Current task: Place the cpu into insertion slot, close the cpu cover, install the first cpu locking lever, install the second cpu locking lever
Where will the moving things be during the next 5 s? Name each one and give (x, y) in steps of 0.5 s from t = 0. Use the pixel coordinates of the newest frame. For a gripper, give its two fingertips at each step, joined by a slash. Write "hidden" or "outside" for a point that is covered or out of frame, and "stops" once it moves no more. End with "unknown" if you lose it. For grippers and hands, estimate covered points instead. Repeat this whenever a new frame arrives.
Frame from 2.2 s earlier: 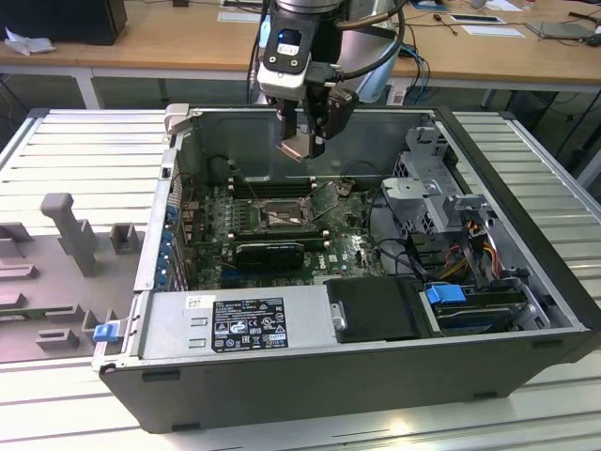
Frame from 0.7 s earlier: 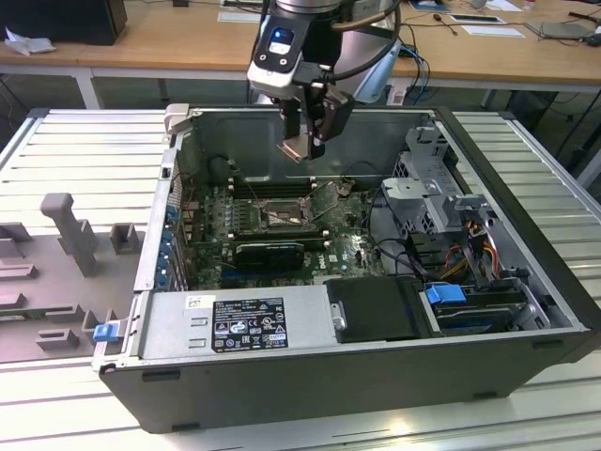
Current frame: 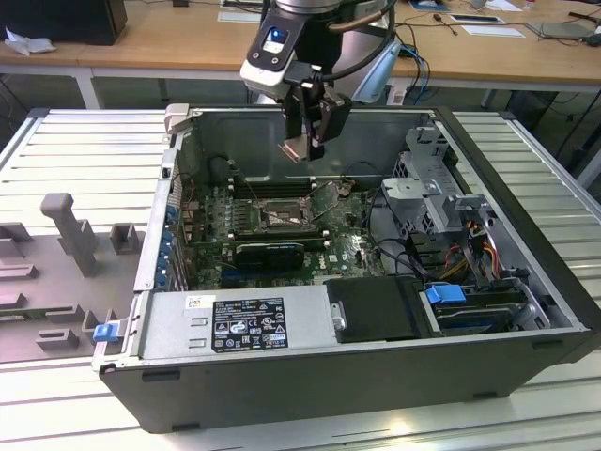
silver CPU chip: (300, 148) (301, 148) (301, 149) (300, 151) (300, 154) (300, 156) stops
gripper: (313, 159)/(296, 141) (313, 160)/(297, 142) (311, 161)/(297, 143) (309, 164)/(296, 145) (309, 166)/(296, 147) (309, 168)/(296, 149) (308, 169)/(297, 150) stops

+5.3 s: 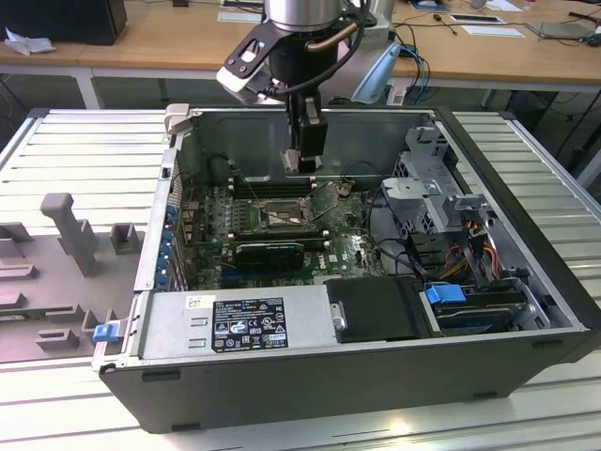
silver CPU chip: (300, 161) (300, 162) (300, 164) (300, 166) (299, 168) (299, 170) (299, 174) (298, 178) (298, 180) stops
gripper: (306, 173)/(300, 153) (306, 174)/(300, 154) (305, 175)/(301, 155) (305, 177)/(300, 157) (304, 179)/(300, 159) (303, 182)/(299, 162) (302, 187)/(299, 167) (302, 189)/(298, 169) (301, 191)/(298, 171) (301, 193)/(298, 173) (300, 196)/(297, 176)

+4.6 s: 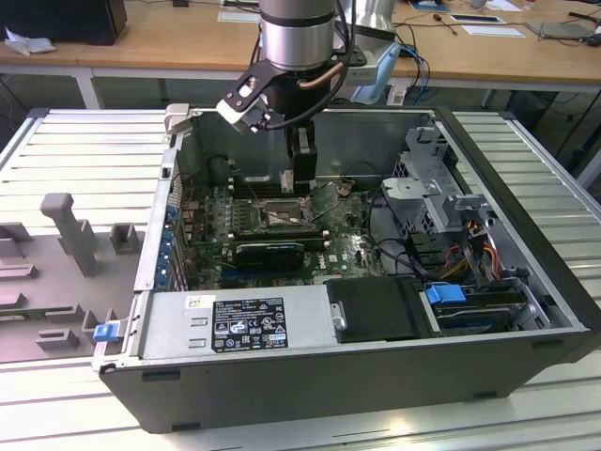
silver CPU chip: (298, 181) (297, 185) (296, 191) (296, 196) (295, 199) (294, 201) (294, 203) (293, 206) (290, 204) (288, 205) (285, 209)
gripper: (301, 194)/(298, 174) (300, 197)/(297, 177) (299, 204)/(296, 184) (298, 209)/(296, 189) (297, 212)/(294, 192) (296, 214)/(293, 194) (296, 215)/(293, 196) (295, 218)/(292, 198) (294, 214)/(291, 195) (290, 216)/(288, 197) (287, 221)/(285, 201)

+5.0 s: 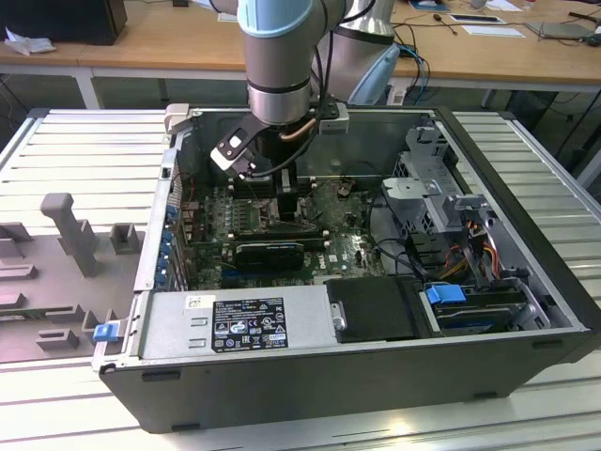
gripper: (287, 221)/(285, 201) (285, 222)/(283, 203) (285, 224)/(283, 205) (285, 224)/(283, 205) (285, 225)/(283, 206) (285, 225)/(283, 207) (285, 227)/(283, 203) (285, 223)/(283, 199) (285, 217)/(284, 201) (285, 209)/(284, 206) (285, 206)/(285, 206)

